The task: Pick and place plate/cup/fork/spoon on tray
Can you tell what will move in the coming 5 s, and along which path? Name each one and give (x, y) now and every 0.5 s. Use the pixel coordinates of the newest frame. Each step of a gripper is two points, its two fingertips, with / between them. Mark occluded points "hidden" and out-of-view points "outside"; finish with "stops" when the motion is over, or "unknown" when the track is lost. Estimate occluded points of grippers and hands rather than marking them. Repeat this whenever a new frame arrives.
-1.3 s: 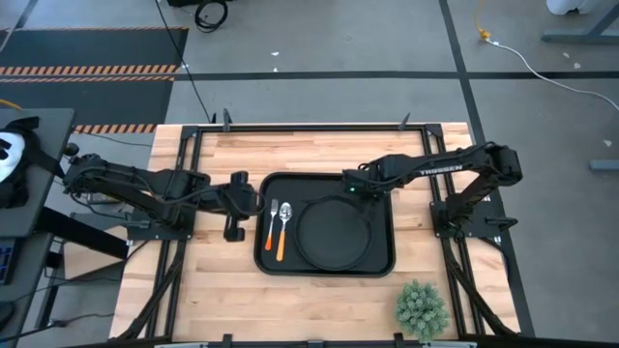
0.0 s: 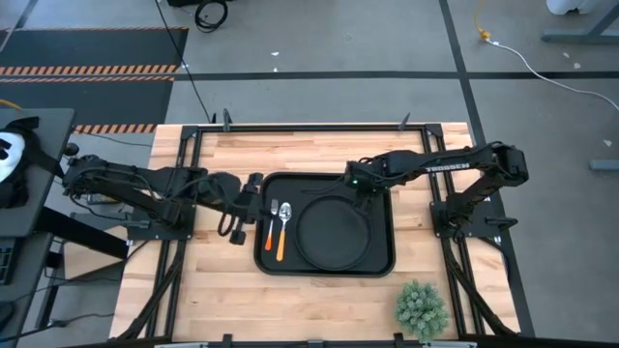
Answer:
robot's left gripper: (276, 217)/(276, 218) (287, 205)/(287, 206) (288, 200)/(288, 201) (286, 201)/(286, 201) (264, 189)/(264, 190) (257, 187)/(257, 187) (258, 180)/(258, 181) (258, 182)/(258, 183) (237, 175)/(237, 175) (230, 185)/(230, 186) (237, 188)/(237, 189)
robot's right gripper: (362, 193)/(364, 189) (366, 181)/(367, 178) (345, 197)/(346, 195) (328, 207)/(328, 205) (329, 203)/(329, 201) (353, 211)/(352, 209) (397, 201)/(396, 199) (407, 193)/(406, 191) (406, 188)/(405, 185) (392, 190)/(392, 188) (395, 189)/(394, 187)

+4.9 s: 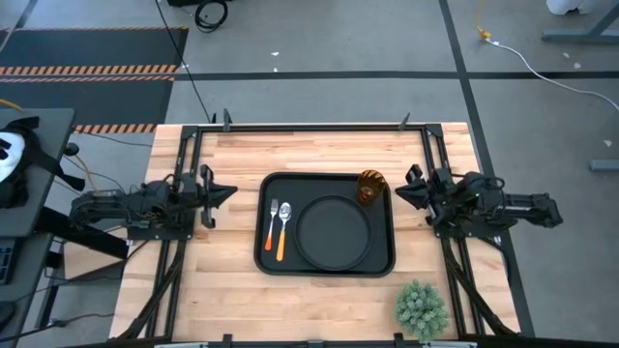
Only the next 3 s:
robot's left gripper: (237, 188)/(237, 189) (240, 197)/(240, 198) (241, 212)/(240, 212) stops

